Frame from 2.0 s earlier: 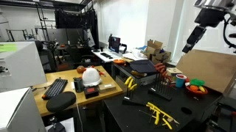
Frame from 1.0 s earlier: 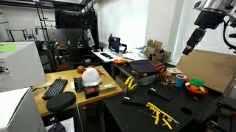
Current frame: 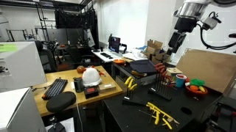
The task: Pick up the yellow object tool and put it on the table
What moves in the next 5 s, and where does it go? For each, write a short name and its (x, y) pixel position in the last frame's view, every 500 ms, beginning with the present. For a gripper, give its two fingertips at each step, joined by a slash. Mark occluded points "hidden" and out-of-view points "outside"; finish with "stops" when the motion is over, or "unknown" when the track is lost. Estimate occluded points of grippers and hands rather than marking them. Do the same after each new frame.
gripper: (173, 53)/(168, 54) (160, 56)/(154, 58) (152, 59)/(146, 62) (147, 63)/(141, 65) (144, 68)/(136, 70) (143, 73)/(134, 74) (143, 76)/(134, 77) (145, 79)/(135, 79) (145, 82)/(135, 81) (145, 84)/(135, 82) (145, 85)/(135, 82)

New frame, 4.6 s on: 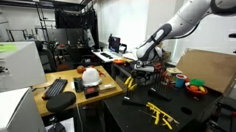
gripper: (145, 84)/(134, 82) (145, 85)/(135, 82) (145, 86)/(135, 83) (145, 87)/(135, 84) (144, 87)/(134, 84) (142, 86)/(133, 83) stops

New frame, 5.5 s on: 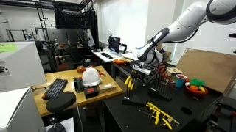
gripper: (141, 88)/(132, 83) (142, 89)/(133, 84) (141, 91)/(131, 86) (139, 91)/(130, 86) (140, 83)/(132, 78) (141, 79)/(133, 74) (143, 82)/(134, 77) (142, 86)/(133, 81) (141, 87)/(133, 82) (139, 89)/(131, 84) (136, 90)/(131, 87)

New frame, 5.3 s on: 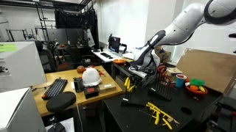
small yellow T-handle hex key: (131, 91) (131, 90) (131, 87) (132, 85) (133, 84) (140, 85) (149, 87) (160, 94) (164, 98) (159, 98) (157, 97)
medium yellow T-handle hex key: (128, 89) (128, 88) (129, 86) (129, 92) (130, 102) (130, 105) stops
gripper: (134, 89)/(132, 88) (134, 88)/(132, 87) (134, 84)/(132, 83) (134, 82)/(132, 81) (134, 82)/(133, 81) (139, 79)/(137, 78) (150, 83)/(147, 82) (159, 90)/(156, 91) (162, 94)/(160, 95) (158, 93)/(156, 94) (156, 94)/(154, 94)

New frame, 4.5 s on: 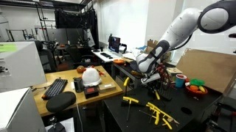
small yellow T-handle hex key: (159, 98) (157, 97) (155, 97) (158, 97) (160, 97) (159, 98) (159, 98) (158, 100) (157, 102) stops
gripper: (158, 93)/(156, 94) (156, 94)/(154, 94) (155, 94)/(153, 95) (159, 93)/(157, 94) (162, 94)/(160, 94) (160, 94)/(159, 95) (160, 95)/(158, 95) (160, 95)/(156, 96) (159, 93)/(150, 96) (151, 92)/(141, 93) (153, 81)/(143, 82)

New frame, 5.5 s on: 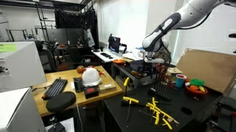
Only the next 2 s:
gripper: (151, 79)/(141, 78) (153, 76)/(144, 76) (157, 74)/(149, 73) (158, 71)/(151, 69) (158, 67)/(150, 65)

